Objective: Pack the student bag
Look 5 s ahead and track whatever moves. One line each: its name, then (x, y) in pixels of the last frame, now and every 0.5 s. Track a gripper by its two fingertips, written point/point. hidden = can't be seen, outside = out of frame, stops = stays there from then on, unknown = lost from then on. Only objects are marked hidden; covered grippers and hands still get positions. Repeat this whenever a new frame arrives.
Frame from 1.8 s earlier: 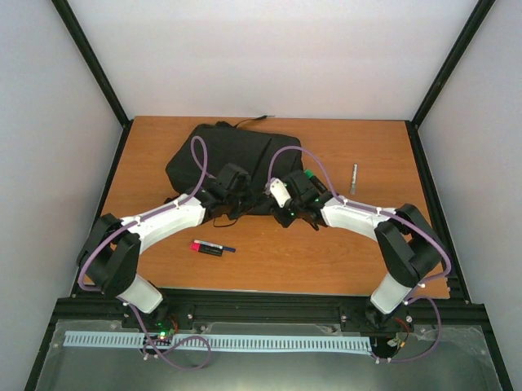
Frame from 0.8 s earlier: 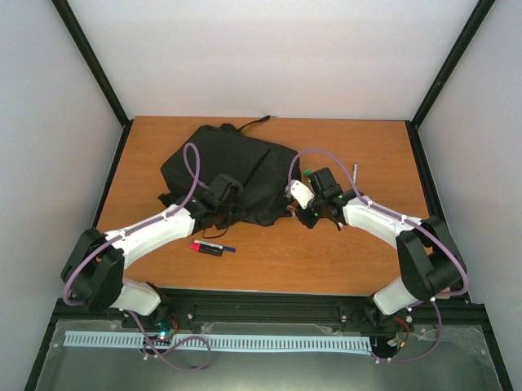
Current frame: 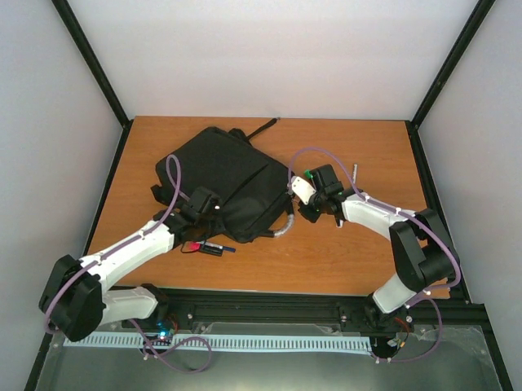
robot's left gripper: (218, 225)/(218, 225) (206, 223)/(206, 223) (181, 208)/(200, 196) (193, 219)/(213, 205) (207, 224)/(227, 211) (221, 222)/(241, 211) (230, 219)/(252, 212) (218, 210)/(248, 215) (229, 212)/(247, 219) (240, 210)/(240, 210) (244, 210)/(244, 210)
robot's right gripper: (301, 204)/(301, 204) (296, 212)/(296, 212) (269, 222)/(271, 218) (272, 221)/(278, 213) (269, 217)/(274, 213) (273, 213)/(273, 213) (274, 224)/(274, 224) (271, 227)/(271, 227) (273, 227)/(273, 227) (279, 222)/(280, 222) (266, 229)/(271, 221)

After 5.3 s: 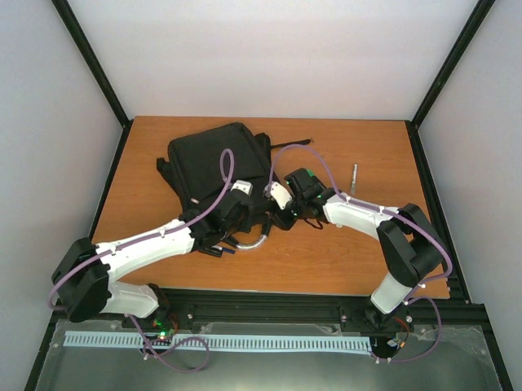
robot's left gripper: (246, 209)/(246, 209) (250, 206)/(250, 206) (249, 205)/(252, 206) (240, 210)/(258, 216) (251, 207)/(251, 207) (247, 213)/(247, 213) (249, 214)/(249, 214) (238, 207)/(257, 215) (225, 181)/(257, 185) (189, 187)/(223, 183) (163, 213)/(192, 198)
robot's right gripper: (267, 220)/(273, 214) (271, 211)/(272, 210) (276, 211)/(276, 211) (276, 218)/(276, 218) (280, 216)/(280, 216) (288, 198)/(288, 198) (281, 182)/(281, 182) (281, 179)/(292, 168) (283, 174)/(304, 155) (298, 205)/(318, 182) (307, 206)/(330, 184)

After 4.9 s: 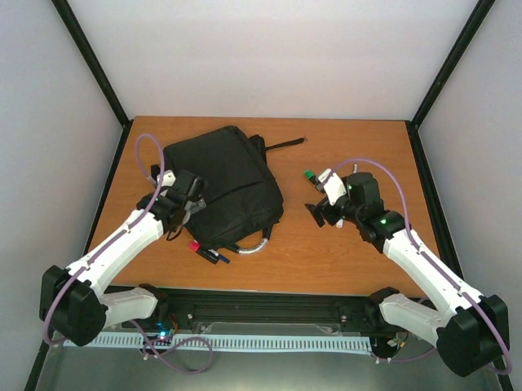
black backpack: (222, 187) (222, 187) (228, 184) stops
white and green glue stick: (341, 215) (341, 215) (341, 215) (341, 215) (341, 215) (341, 215) (343, 216) (347, 216) (342, 212) (332, 206) (329, 209)
robot's left gripper: (162, 211)/(191, 197) (184, 226)/(210, 213) (213, 223)/(239, 216) (202, 205)/(232, 200) (219, 169)/(250, 173) (216, 174)/(246, 179) (216, 174)/(246, 179) (217, 174)/(247, 180) (218, 178)/(248, 185) (214, 180)/(241, 192) (213, 174)/(234, 185)
robot's right gripper: (307, 205)/(330, 184) (307, 209)/(327, 188) (324, 194)/(340, 182) (338, 206)/(353, 195) (342, 226)/(357, 216) (336, 218)/(351, 211) (337, 220)/(350, 214) (344, 223)/(349, 220) (339, 214)/(343, 212) (330, 212)/(334, 210) (328, 212)/(332, 210)

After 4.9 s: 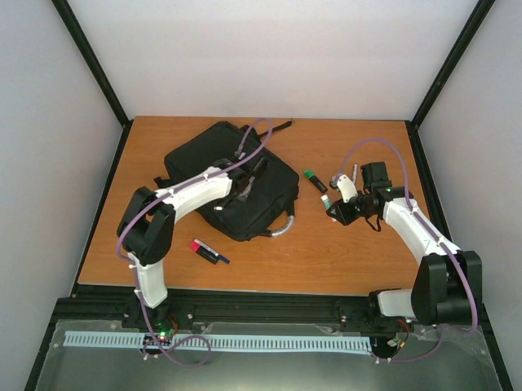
black backpack: (231, 181) (230, 180) (238, 190) (246, 197) stops
white and green glue stick: (329, 209) (329, 207) (320, 201) (271, 188) (264, 205) (259, 207) (258, 201) (260, 196) (261, 190) (260, 188) (258, 186)
robot's left gripper: (213, 176)/(236, 187) (228, 177)/(228, 177) (234, 182)/(234, 182) (243, 187)/(243, 187) stops
robot's right gripper: (328, 212)/(332, 210) (328, 213)/(331, 211) (323, 201)/(325, 198) (274, 191)/(275, 187) (270, 213)/(270, 208) (269, 202)/(269, 197) (266, 195)/(267, 180) (277, 187)/(281, 172) (273, 203)/(274, 199) (259, 186)/(262, 181) (284, 183)/(290, 174)

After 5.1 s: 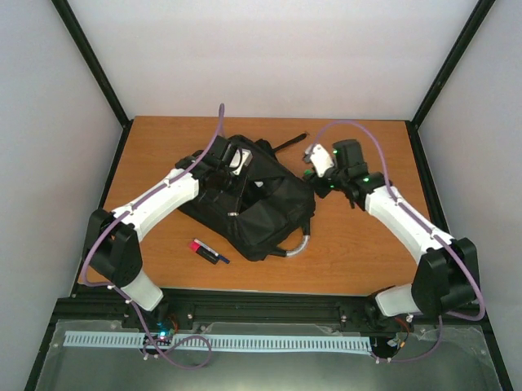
silver pen: hidden hidden (354, 179) (355, 179) (357, 179) (359, 180) (358, 180) (342, 175) (310, 185) (284, 200) (277, 193)
robot's right gripper: (304, 178)/(312, 171) (354, 181)/(365, 178) (353, 183)/(364, 181) (351, 185)/(363, 183) (356, 188)/(366, 186) (361, 192)/(367, 190) (363, 193)/(366, 192) (353, 187)/(356, 186) (314, 202)/(316, 201) (297, 221)/(298, 220) (290, 204)/(292, 203)

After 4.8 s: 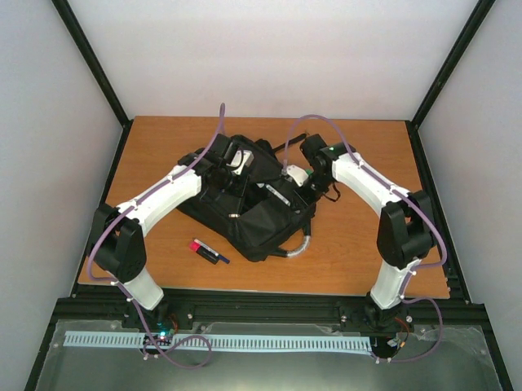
robot's right gripper: (292, 209)/(294, 208) (281, 196)/(283, 195) (277, 200)/(284, 195) (286, 209)/(287, 208) (276, 198)/(277, 197) (268, 183)/(269, 182) (282, 179)/(285, 176) (316, 176)/(325, 170) (319, 183)/(329, 177) (318, 187)/(328, 181) (318, 190)/(327, 184)

